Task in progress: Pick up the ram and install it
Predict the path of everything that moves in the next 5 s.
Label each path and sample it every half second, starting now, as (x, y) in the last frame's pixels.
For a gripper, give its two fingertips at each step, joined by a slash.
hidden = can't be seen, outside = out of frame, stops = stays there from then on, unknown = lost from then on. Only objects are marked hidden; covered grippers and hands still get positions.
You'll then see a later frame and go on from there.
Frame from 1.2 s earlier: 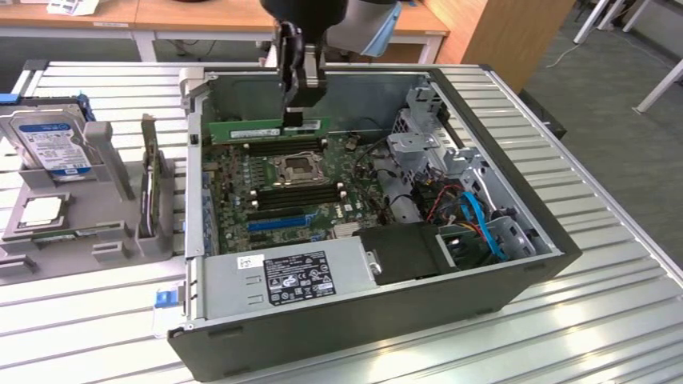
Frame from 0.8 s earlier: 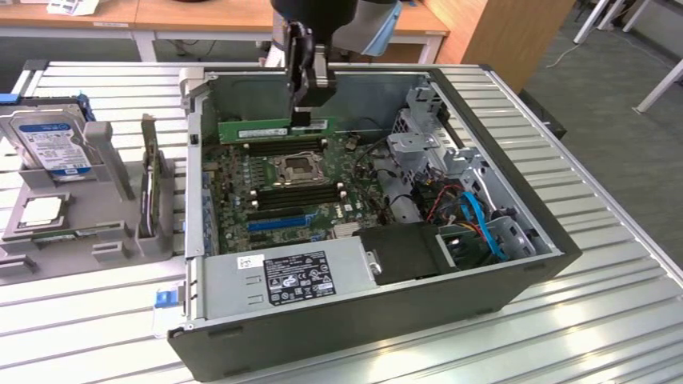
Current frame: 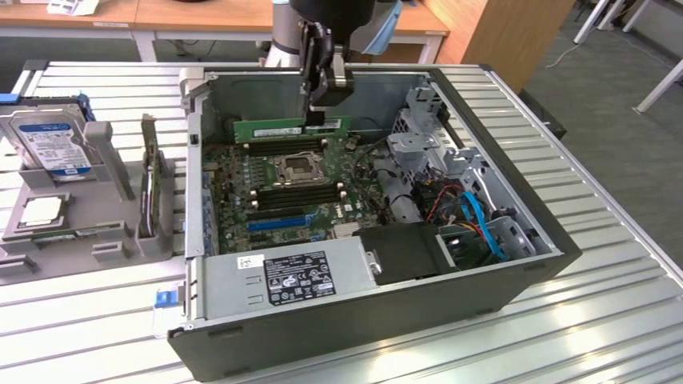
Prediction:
green RAM stick: (291, 129) (292, 127) (293, 126) (294, 124) (294, 122) (294, 119) (293, 115) (293, 111) stops
black robot gripper: (315, 125)/(314, 121) (315, 123)/(314, 119) (316, 121)/(315, 117) (316, 120)/(315, 115) (317, 118)/(316, 114) (316, 115)/(315, 111) (315, 111)/(314, 107) (313, 107)/(312, 103) stops

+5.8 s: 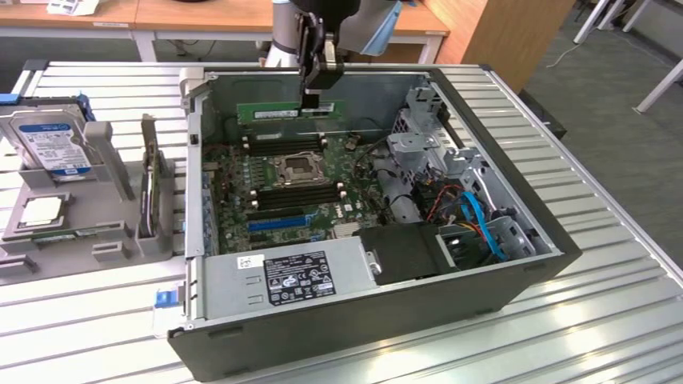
green RAM stick: (289, 112) (290, 114) (290, 117) (290, 119) (295, 119) (299, 118) (303, 118) stops
black robot gripper: (309, 108)/(308, 103) (309, 110)/(308, 106) (309, 113)/(308, 108) (309, 115)/(308, 111) (315, 114)/(314, 110) (320, 114)/(319, 110) (323, 114)/(322, 110) stops

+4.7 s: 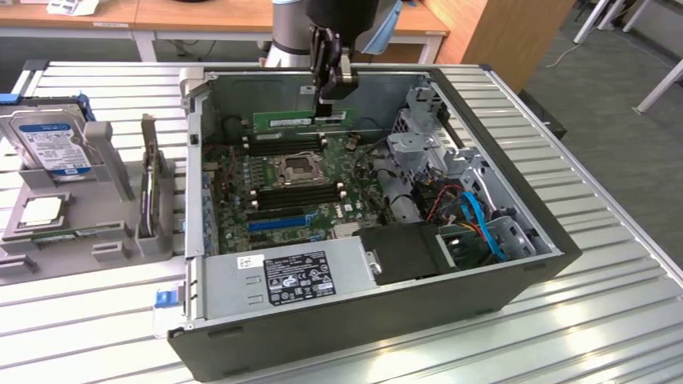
green RAM stick: (303, 121) (303, 124) (302, 128) (302, 132) (302, 133) (302, 134) stops
black robot gripper: (323, 116)/(322, 112) (323, 120)/(322, 116) (322, 124)/(321, 119) (321, 127)/(320, 123) (321, 130)/(320, 126) (321, 131)/(320, 127) stops

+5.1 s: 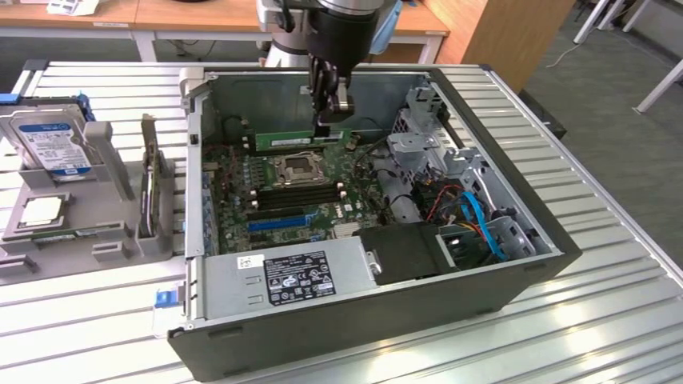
green RAM stick: (303, 140) (303, 142) (303, 145) (302, 149) (301, 152) (301, 155) (300, 158) (300, 160) (300, 162) stops
black robot gripper: (322, 137)/(321, 132) (322, 139)/(320, 135) (321, 142)/(320, 138) (321, 146)/(320, 141) (320, 149)/(319, 145) (320, 152)/(319, 148) (320, 155)/(319, 150) (319, 157)/(318, 153) (319, 159)/(318, 155) stops

